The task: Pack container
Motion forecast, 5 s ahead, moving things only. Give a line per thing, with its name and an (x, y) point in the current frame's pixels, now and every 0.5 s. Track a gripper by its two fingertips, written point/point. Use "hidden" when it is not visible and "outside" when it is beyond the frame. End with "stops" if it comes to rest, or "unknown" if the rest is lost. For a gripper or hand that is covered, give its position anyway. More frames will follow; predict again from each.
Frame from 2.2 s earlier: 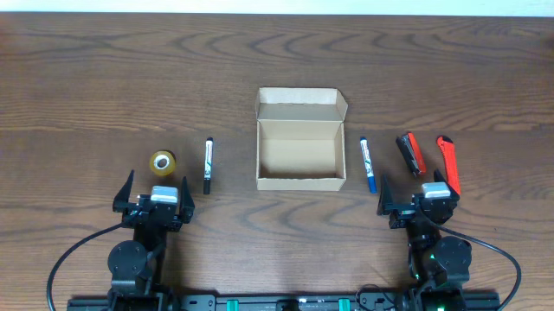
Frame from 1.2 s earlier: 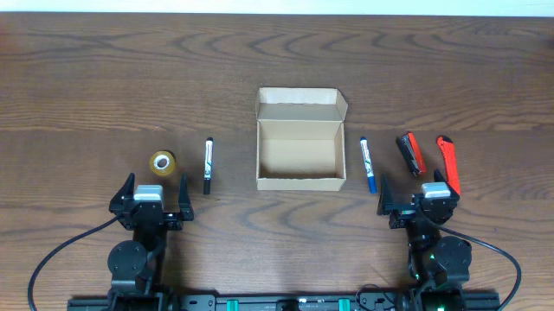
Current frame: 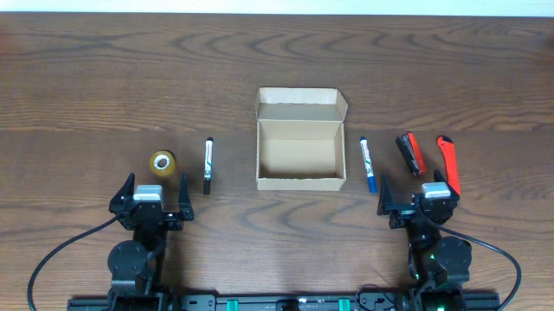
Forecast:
robot's right gripper: (385, 176)/(431, 172) (388, 173)/(433, 173) (378, 150)/(419, 147) (375, 173)/(414, 173) (368, 164)/(406, 161) (357, 169)/(394, 164) (355, 172)/(388, 167) (356, 169)/(385, 165) (359, 169)/(394, 163) (367, 163)/(385, 160) (369, 161)/(369, 161)

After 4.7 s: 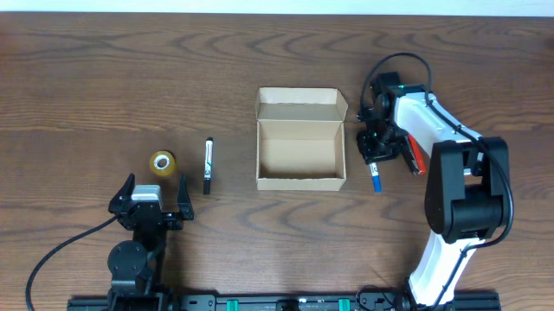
blue-capped marker: (372, 164) (369, 163) (370, 119) (328, 138) (313, 143) (309, 159) (311, 167) (312, 174) stops
robot's right gripper: (369, 161)/(373, 161) (368, 160)/(368, 160) (368, 111)/(368, 111) (311, 151)/(311, 151) (300, 148)/(300, 148) (303, 161)/(303, 161) (307, 176)/(307, 168) (305, 181)/(309, 150) (364, 128)/(397, 106) (405, 110)/(452, 98) (408, 140)/(448, 132)

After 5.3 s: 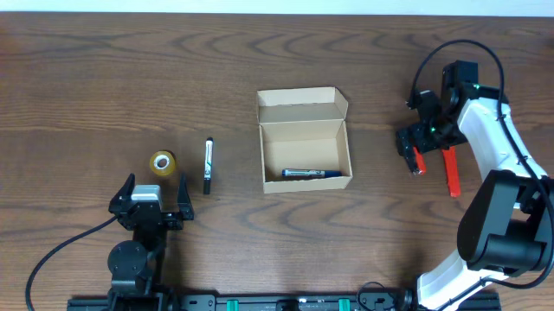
red and black stapler: (411, 153) (411, 153) (411, 153) (410, 154) (408, 147) (368, 120) (323, 121) (300, 151) stops
robot's right gripper: (402, 151)/(439, 140) (395, 163)/(431, 151) (392, 167)/(427, 156) (404, 162)/(414, 159) (408, 157)/(409, 157) (386, 95)/(387, 95) (302, 128)/(302, 127) (302, 152)/(301, 151) (302, 155)/(302, 153) (303, 164)/(304, 144) (312, 139)/(321, 119)

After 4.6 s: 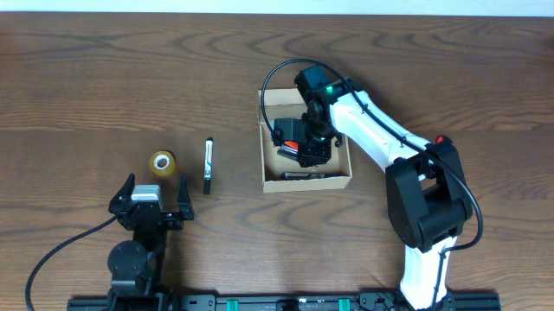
red box cutter: (449, 165) hidden hidden (449, 165) (449, 165) (449, 165) (447, 164) (416, 132) (378, 93) (313, 119) (307, 139)
robot's right gripper: (303, 164)/(304, 145) (328, 120)/(341, 100) (469, 103)/(510, 106) (452, 157)/(490, 163) (435, 175)/(469, 180) (435, 172)/(468, 176) (440, 169)/(455, 171) (447, 168)/(448, 168) (409, 101)/(410, 101) (316, 123)/(316, 122) (312, 141)/(312, 140)

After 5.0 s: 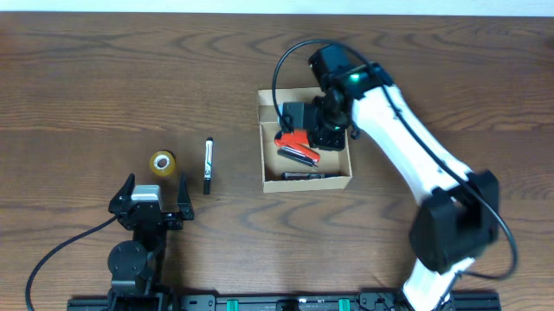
red box cutter: (307, 139) (307, 158) (308, 167) stops
robot's left gripper: (136, 172)/(183, 177) (136, 172)/(183, 177) (137, 172)/(183, 177) (139, 175)/(183, 177) (147, 189)/(189, 184) (171, 131)/(211, 130) (188, 142)/(226, 147) (191, 153)/(227, 158) (191, 161)/(227, 166) (192, 164)/(227, 169) (199, 164)/(218, 166)
robot's right gripper: (312, 141)/(312, 140) (311, 159)/(311, 159) (311, 164)/(311, 153) (306, 151)/(310, 122) (372, 98)/(406, 68) (418, 90)/(461, 75) (418, 89)/(461, 74) (418, 90)/(461, 75) (435, 91)/(480, 78) (445, 92)/(490, 81) (445, 92)/(490, 81)

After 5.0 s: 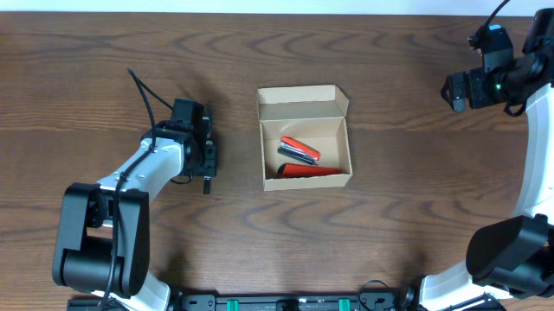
black-capped marker: (208, 166) (215, 155) (227, 141) (254, 149) (280, 157) (292, 166) (294, 175) stops
robot's left gripper: (199, 164)/(218, 166) (211, 168)/(212, 168) (234, 125)/(235, 125) (299, 131)/(299, 133) (308, 150)/(308, 151) (305, 168)/(305, 169) (303, 161)/(303, 179) (293, 116)/(301, 155) (162, 100)/(201, 118) (154, 142)/(196, 146) (148, 150)/(189, 149)

